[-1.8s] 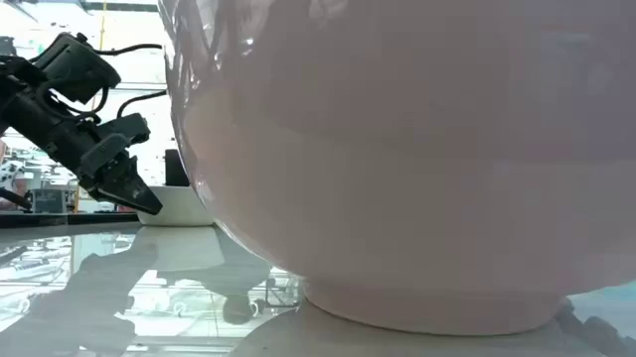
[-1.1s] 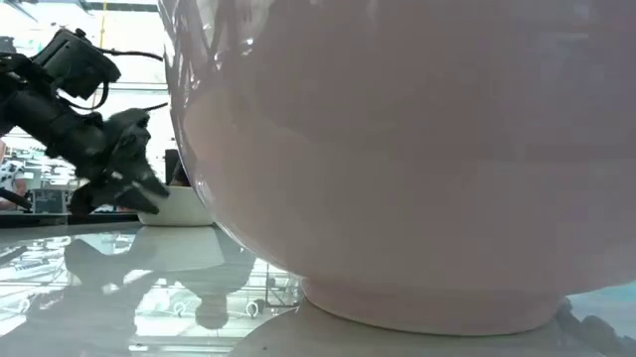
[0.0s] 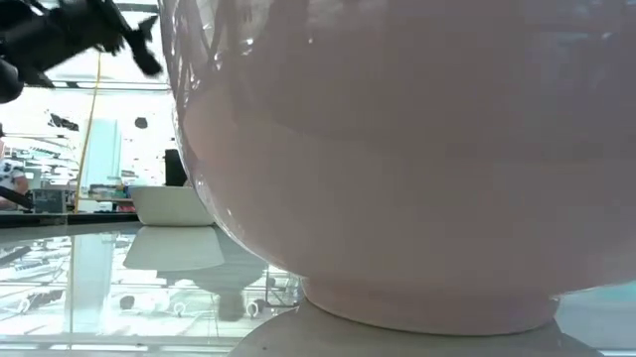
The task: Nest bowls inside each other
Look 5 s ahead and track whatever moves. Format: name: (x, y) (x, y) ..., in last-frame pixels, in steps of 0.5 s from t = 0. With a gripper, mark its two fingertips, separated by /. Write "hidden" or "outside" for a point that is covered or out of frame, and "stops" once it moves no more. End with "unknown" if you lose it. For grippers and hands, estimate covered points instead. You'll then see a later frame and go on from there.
peach plastic bowl: hidden hidden hidden hidden hidden hidden hidden hidden hidden (63, 149) (200, 198)
robot's left gripper: outside outside outside outside (29, 77)/outside outside outside outside outside (129, 238)/(127, 230) (259, 193)/(267, 179)
robot's right gripper: (473, 16)/(467, 35) outside outside outside outside outside (33, 32)/(64, 73) (39, 66)/(70, 102) (252, 122)/(267, 129) (330, 94)/(339, 97) (333, 61)/(343, 65)

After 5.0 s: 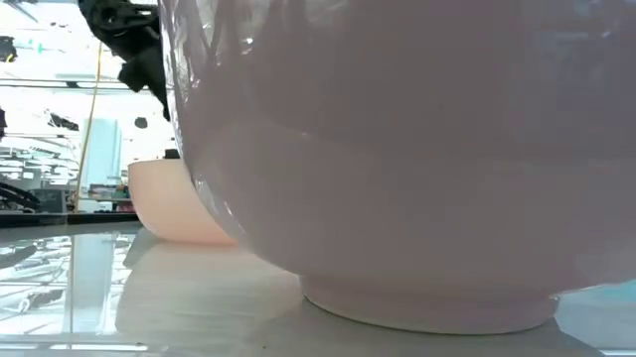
large pink ceramic bowl: (427, 129) (427, 129) (427, 129) (427, 129) (427, 129) (426, 129) (426, 129) (426, 129) (426, 129) (369, 147) (327, 170)
peach plastic bowl: (200, 198) (200, 198) (200, 198) (200, 198) (210, 194) (225, 187) hidden hidden hidden (329, 87) (329, 107)
robot's left gripper: (259, 193)/(267, 179) (247, 92)/(249, 72) (178, 10)/outside (165, 3)/outside (174, 13)/outside (179, 9)/outside (179, 9)/outside (177, 6)/outside (178, 7)/outside (174, 5)/outside outside
robot's right gripper: (333, 61)/(343, 65) (243, 5)/(256, 23) (204, 7)/(216, 37) (263, 96)/(265, 114) (276, 146)/(272, 154) (233, 201)/(232, 202) (244, 154)/(244, 155) outside/(309, 1) outside outside (281, 105)/(282, 107)

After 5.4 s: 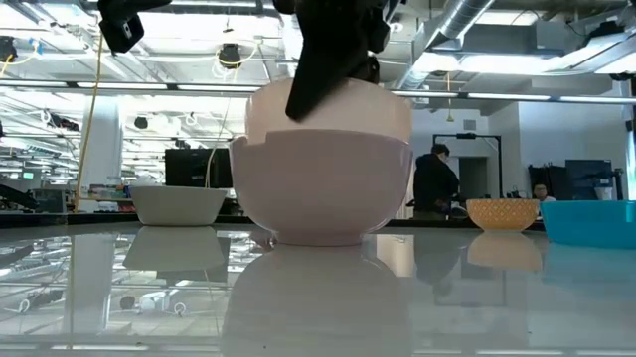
peach plastic bowl: (328, 134) (327, 141) (324, 145) (324, 145) (326, 162) (328, 174) stops
white bowl: (178, 205) (178, 205) (178, 205) (178, 205) (178, 205) (178, 205) (178, 205) (179, 205) (184, 204) (243, 147) (303, 102)
robot's left gripper: (172, 1)/outside (173, 1)/outside (172, 2)/outside (171, 6)/outside (172, 7)/outside (167, 29)/(163, 3) (201, 104)/(204, 92) (204, 171)/(211, 169) (207, 209)/(211, 207) (254, 53)/(254, 53) (311, 81)/(311, 81)
robot's right gripper: (292, 111)/(293, 112) (291, 107)/(299, 118) (246, 31)/(268, 61) (303, 84)/(305, 86) (317, 110)/(317, 110) (354, 49)/(361, 53) outside/(466, 1) (478, 1)/(479, 13) outside/(498, 3) (502, 18)/(503, 27) (508, 23)/(508, 32)

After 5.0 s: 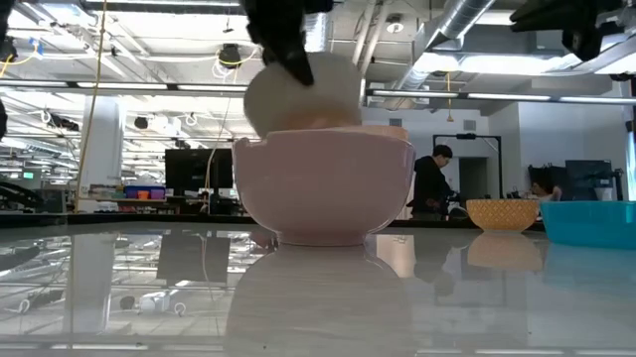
peach plastic bowl: (328, 174) (326, 168) stops
white bowl: (303, 102) (311, 81) (319, 61) (324, 74) (328, 103) (324, 110) (324, 144) (324, 151) stops
robot's left gripper: (311, 81)/(311, 81) (345, 97)/(345, 97) (335, 47)/(335, 47) (341, 66)/(341, 66) (336, 97)/(336, 97) (341, 94)/(343, 86) (341, 97)/(349, 57) (314, 15)/outside (273, 15)/outside (266, 41)/(265, 14) (265, 36)/(263, 9)
robot's right gripper: (508, 23)/(508, 32) (527, 39)/(528, 48) (535, 46)/(535, 55) (540, 57)/(541, 65) (553, 43)/(552, 52) (553, 43)/(551, 52) (555, 42)/(553, 52) (541, 60)/(540, 69) (528, 91)/(531, 108) (506, 132)/(517, 140) (494, 190)/(505, 190)

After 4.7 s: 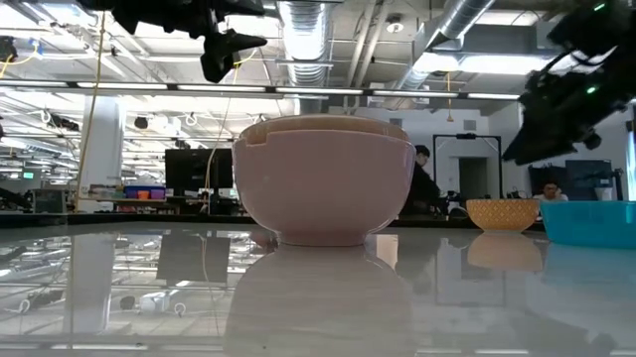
orange patterned bowl: (503, 214) (503, 214) (487, 207) (460, 194) (430, 175) (386, 129) (341, 82) hidden hidden hidden hidden
robot's left gripper: (266, 38)/(265, 11) (265, 37)/(263, 9) (265, 37)/(263, 9) (265, 37)/(263, 9) (265, 36)/(263, 8) (265, 37)/(263, 10) (265, 44)/(265, 20) (261, 39)/(258, 14) (252, 25)/outside (242, 29)/(237, 4) (242, 28)/(237, 3)
robot's right gripper: (503, 162)/(516, 165) (486, 194)/(496, 193) (495, 233)/(504, 232) (454, 207)/(456, 208) (400, 156)/(401, 159) (360, 38)/(359, 43) (338, 9)/(337, 15) (282, 127)/(284, 128) (281, 174)/(291, 177) (301, 52)/(327, 70) (418, 51)/(435, 82)

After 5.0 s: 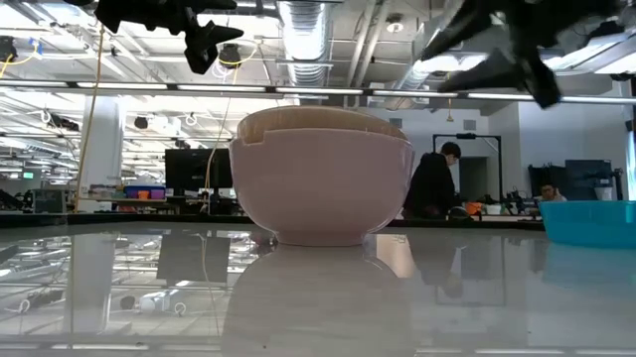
teal plastic bowl: (599, 224) (599, 224) (599, 224) (542, 185) (447, 120) (390, 89) (359, 81) (328, 73) (319, 115) hidden hidden
robot's left gripper: (242, 28)/(237, 3) (242, 28)/(237, 3) (244, 32)/(239, 8) (244, 32)/(239, 8) (244, 32)/(239, 8) (244, 32)/(239, 8) (243, 33)/(239, 8) (243, 31)/(237, 6) (242, 30)/(237, 5) (241, 33)/(235, 7) outside
robot's right gripper: (418, 51)/(435, 82) (542, 127)/(567, 139) (572, 182)/(599, 190) (555, 216)/(565, 219) (431, 115)/(433, 118) outside outside (280, 10)/(281, 12) (291, 101)/(292, 102) (272, 87)/(292, 106) outside/(362, 15)

